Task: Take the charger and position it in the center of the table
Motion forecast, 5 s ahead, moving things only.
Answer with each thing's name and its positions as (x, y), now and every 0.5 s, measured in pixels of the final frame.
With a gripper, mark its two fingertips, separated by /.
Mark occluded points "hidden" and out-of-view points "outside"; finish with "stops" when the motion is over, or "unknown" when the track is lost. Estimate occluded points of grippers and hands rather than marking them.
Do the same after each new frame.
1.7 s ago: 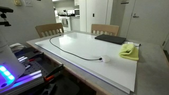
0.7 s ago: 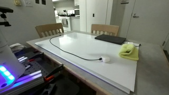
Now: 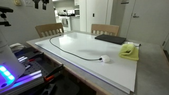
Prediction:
gripper: (45, 9)/(38, 8) (45, 12)/(37, 11) (44, 13)/(36, 12) (48, 17)/(39, 16) (52, 21)/(44, 20) (52, 22)/(45, 21) (51, 25)/(44, 25) (51, 27)/(45, 27) (54, 28)/(49, 28) (53, 28)/(48, 28) (51, 28)/(47, 28)

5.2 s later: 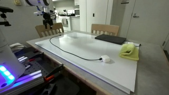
gripper: (51, 29)/(47, 29) (52, 31)/(48, 31) (53, 32)/(48, 31) (55, 33)/(50, 32) (58, 34)/(53, 33) (57, 35)/(52, 34) (57, 36)/(53, 34) (57, 36)/(52, 34) (55, 37)/(51, 35) (55, 37)/(52, 35) (54, 36)/(53, 36)

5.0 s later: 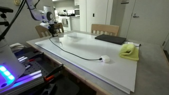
black charger cable: (67, 51) (67, 51) (66, 52) (66, 52) (65, 52) (65, 52) (64, 53) stops
gripper: (54, 36)/(53, 36) (56, 35)/(56, 35) (57, 32)/(57, 32) (59, 32)/(58, 32) (64, 32)/(64, 32) (65, 33)/(65, 33) (67, 32)/(67, 33) (69, 31)/(69, 32) (68, 32)/(68, 32) (72, 35)/(72, 35) (73, 39)/(73, 39)

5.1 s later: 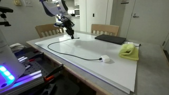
black charger cable: (64, 54) (64, 54) (64, 54) (64, 54) (64, 54) (64, 54) (65, 54) (67, 53) stops
gripper: (73, 39)/(73, 39) (73, 38)/(73, 38) (73, 41)/(73, 41) (72, 41)/(73, 41) (71, 41)/(71, 41) (71, 41)/(72, 41) (73, 40)/(74, 40) (78, 41)/(78, 41) (82, 43)/(82, 43) (79, 42)/(82, 44) (75, 40)/(83, 41)

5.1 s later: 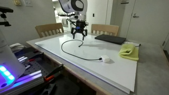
gripper: (74, 39)/(83, 40) (72, 39)/(81, 41) (75, 40)/(84, 41) (82, 40)/(90, 39) (82, 40)/(90, 39) (92, 38)/(96, 37) (100, 43)/(102, 41) (98, 44)/(99, 42) (99, 48)/(97, 44) (100, 49)/(98, 45) (101, 48)/(95, 44)

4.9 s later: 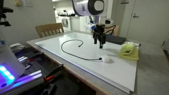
white charger block: (105, 59) (105, 59) (105, 59) (105, 59) (105, 59) (105, 59) (105, 59) (105, 58) (104, 57) (104, 54) (103, 52)
gripper: (101, 48)/(95, 44) (107, 50)/(99, 46) (111, 50)/(102, 46) (111, 53)/(101, 49) (107, 56)/(98, 51) (106, 60)/(97, 54) (110, 62)/(101, 55) (108, 61)/(100, 54) (108, 62)/(101, 55) (107, 59)/(103, 55) (104, 52)/(100, 49)

